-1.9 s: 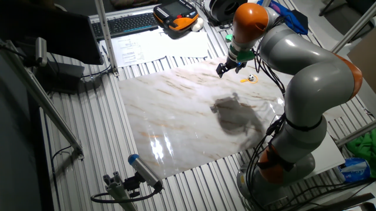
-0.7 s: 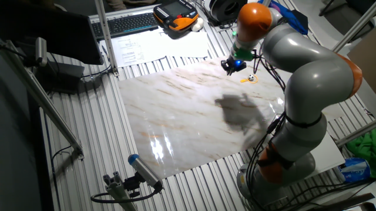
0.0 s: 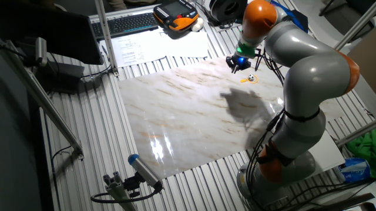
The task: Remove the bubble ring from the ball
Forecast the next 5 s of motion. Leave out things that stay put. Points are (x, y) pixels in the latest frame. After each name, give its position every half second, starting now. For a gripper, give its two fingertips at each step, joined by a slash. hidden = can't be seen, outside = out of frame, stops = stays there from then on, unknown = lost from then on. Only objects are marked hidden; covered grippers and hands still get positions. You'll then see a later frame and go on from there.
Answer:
gripper: (232, 72)/(234, 73) (234, 72)/(235, 72) (234, 71)/(236, 72) (234, 71)/(236, 72) (234, 71)/(235, 72) (234, 70)/(237, 73) (238, 68)/(241, 72) (241, 69)/(244, 73) (243, 71)/(245, 75) (244, 73)/(246, 77) (243, 75)/(246, 79)

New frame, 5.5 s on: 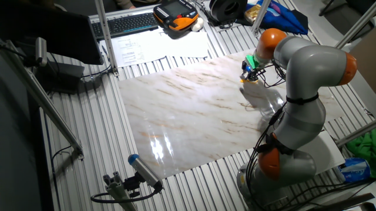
orange bubble ring: (250, 79) (250, 79) (250, 79) (250, 79) (249, 79) (249, 79) (250, 79) (250, 76) (246, 70) (239, 69) (230, 73)
gripper: (242, 75)/(245, 79) (242, 77)/(244, 81) (242, 78)/(245, 82) (242, 78)/(245, 82) (242, 79)/(245, 83) (243, 80)/(245, 83) (244, 80)/(246, 82) (245, 78)/(247, 80) (243, 73)/(244, 75) (235, 71)/(237, 73) (228, 75)/(230, 77)

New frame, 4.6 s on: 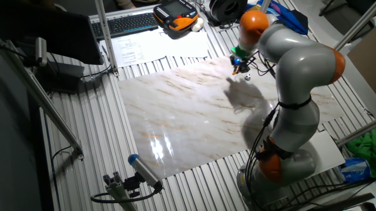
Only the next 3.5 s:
orange bubble ring: (238, 69) (229, 74) (225, 78) (222, 84) stops
gripper: (234, 72)/(236, 74) (227, 76)/(229, 77) (224, 79)/(226, 80) (220, 81)/(224, 82) stops

